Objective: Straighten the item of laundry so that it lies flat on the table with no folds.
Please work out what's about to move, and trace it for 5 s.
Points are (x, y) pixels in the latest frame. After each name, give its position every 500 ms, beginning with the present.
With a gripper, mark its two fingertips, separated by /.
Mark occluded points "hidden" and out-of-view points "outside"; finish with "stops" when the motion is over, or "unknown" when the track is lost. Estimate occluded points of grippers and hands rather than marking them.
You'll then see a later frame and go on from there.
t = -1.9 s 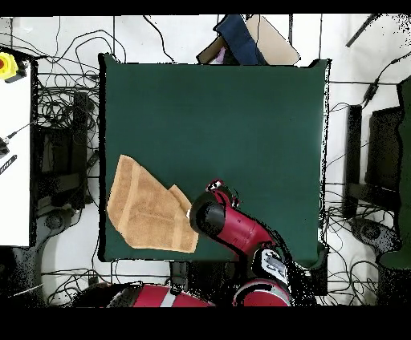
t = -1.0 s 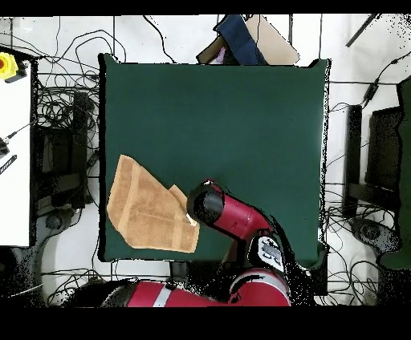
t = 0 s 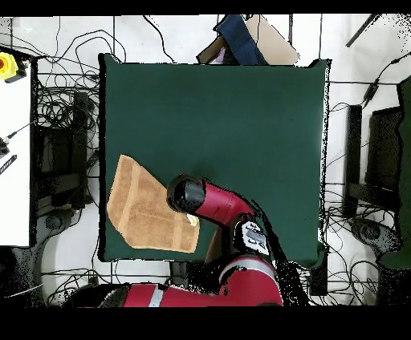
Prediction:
tan towel: (152, 210) (152, 210) (152, 210) (152, 210) (151, 210) (153, 209) (164, 205) (186, 198) (207, 192) (204, 188) (205, 184)
robot gripper: (186, 181)/(197, 189) (173, 183)/(184, 191) (168, 187)/(179, 195) (166, 189)/(176, 197) (163, 192)/(168, 196) (175, 188)/(178, 190) (194, 179)/(197, 181) (220, 175)/(223, 176) (244, 173)/(247, 174) (237, 165)/(240, 166) (245, 158)/(248, 159)

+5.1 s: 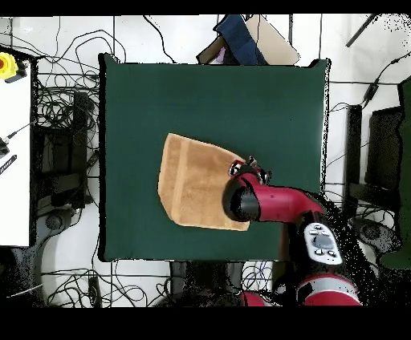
tan towel: (207, 183) (228, 174) (230, 169) (231, 169) (234, 167) (235, 167) (235, 167) (235, 167) (235, 167) (233, 169) (229, 174)
robot gripper: (250, 157)/(254, 158) (265, 146)/(269, 147) (251, 130)/(255, 130) (268, 140)/(271, 141) (275, 151)/(281, 153) (265, 159)/(277, 162) (248, 164)/(261, 169) (235, 169)/(249, 174) (220, 178)/(233, 181) (220, 180)/(233, 184) (215, 189)/(228, 193)

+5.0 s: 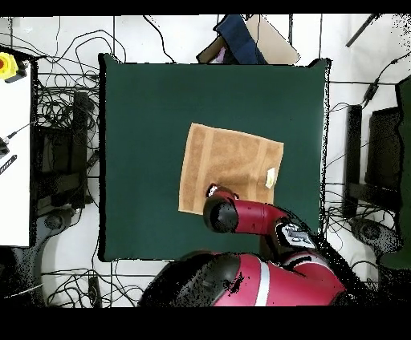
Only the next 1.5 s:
tan towel: (230, 174) (225, 180) stops
robot gripper: (217, 187)/(230, 191) (200, 208)/(213, 212) (183, 230)/(196, 233) (187, 231)/(199, 234)

